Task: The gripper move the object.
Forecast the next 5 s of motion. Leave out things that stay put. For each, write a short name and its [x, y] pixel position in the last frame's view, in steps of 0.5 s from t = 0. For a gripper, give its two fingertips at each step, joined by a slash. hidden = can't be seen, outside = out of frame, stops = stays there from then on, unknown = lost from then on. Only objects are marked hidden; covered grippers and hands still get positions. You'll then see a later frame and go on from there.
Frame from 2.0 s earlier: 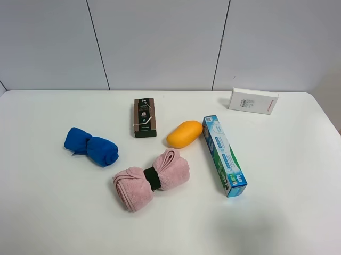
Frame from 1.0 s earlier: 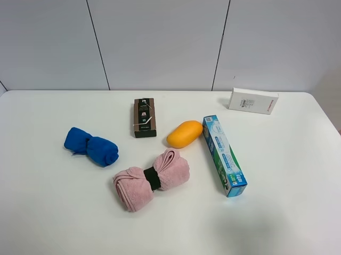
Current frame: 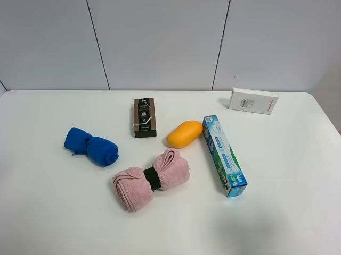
pink rolled towel with black band: [151, 180] [151, 180] [151, 180] [151, 180] [151, 180] [151, 180] [151, 180] [151, 180] [152, 180] [153, 173] [158, 143]
black robot gripper: outside [40, 95]/[41, 103] [103, 84]/[103, 93] [151, 115]/[153, 122] [161, 142]/[167, 153] [155, 152]/[164, 169] [150, 162]/[161, 185] [148, 167]/[159, 190] [149, 170]/[157, 187] [151, 167]/[157, 179] [156, 138]/[163, 150]

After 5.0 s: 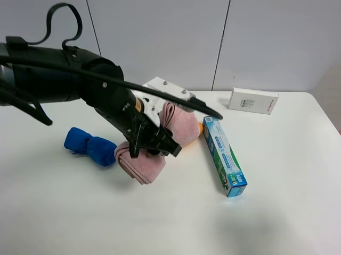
pink rolled towel with black band: [158, 143] [159, 107] [164, 97] [178, 81] [191, 76] [188, 85] [189, 89] [192, 91] [196, 97] stops
black robot gripper: [156, 138]/[163, 150] [157, 103]/[163, 114] [161, 92]/[162, 106] [177, 77]/[178, 89] [190, 73]/[191, 84] [188, 82]/[189, 93] [188, 87]/[190, 98] [191, 89]/[194, 101] [194, 90]/[196, 106] [196, 76]/[200, 88] [173, 46]/[176, 55]

